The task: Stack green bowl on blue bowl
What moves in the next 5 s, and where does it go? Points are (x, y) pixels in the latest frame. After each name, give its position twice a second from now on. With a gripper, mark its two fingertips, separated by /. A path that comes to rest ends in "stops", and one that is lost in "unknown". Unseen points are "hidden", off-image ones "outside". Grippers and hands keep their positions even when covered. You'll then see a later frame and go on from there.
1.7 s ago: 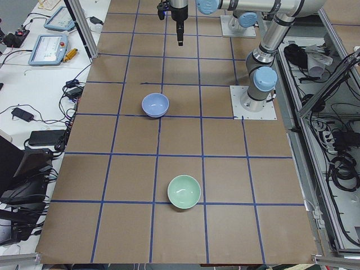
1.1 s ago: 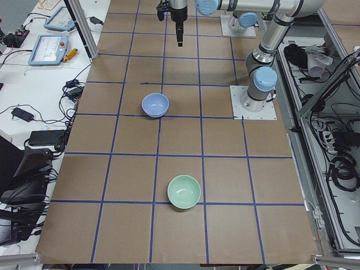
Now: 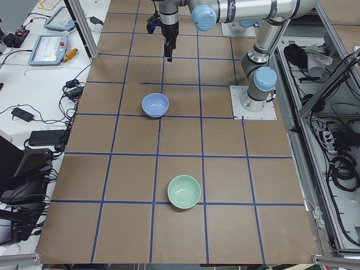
robot gripper: (169, 61)/(172, 50) (166, 83)/(175, 72) (166, 107)/(181, 96) (173, 135)/(192, 124) (181, 163)/(203, 152) (184, 177)/(206, 167) (184, 185)/(206, 175) (184, 188)/(205, 179) (183, 191)/(203, 182) (185, 191)/(200, 184) (187, 191)/(197, 185)

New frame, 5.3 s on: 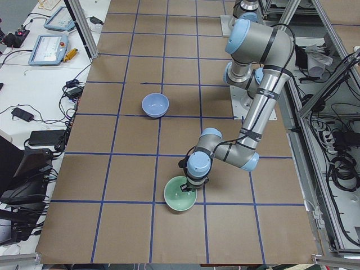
green bowl: (181, 194) (180, 194) (177, 189) (167, 174) (157, 159) (145, 133) (139, 110) (146, 107) (153, 104) (155, 102) (155, 102)
robot gripper: (188, 190)/(195, 186) (188, 190)/(195, 186) (185, 185)/(192, 182) (176, 171)/(182, 168) (167, 156)/(173, 154) (157, 130)/(162, 128) (152, 107)/(157, 105) (156, 102)/(161, 100) (160, 98)/(166, 94) (160, 92)/(169, 86) (157, 85)/(170, 76)

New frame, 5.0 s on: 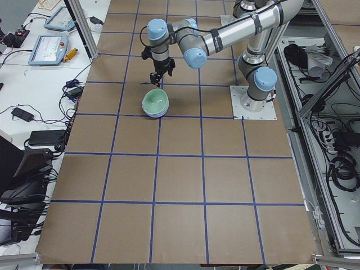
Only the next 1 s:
robot gripper: (157, 85)/(170, 75) (164, 71)/(171, 61) (170, 57)/(172, 47)

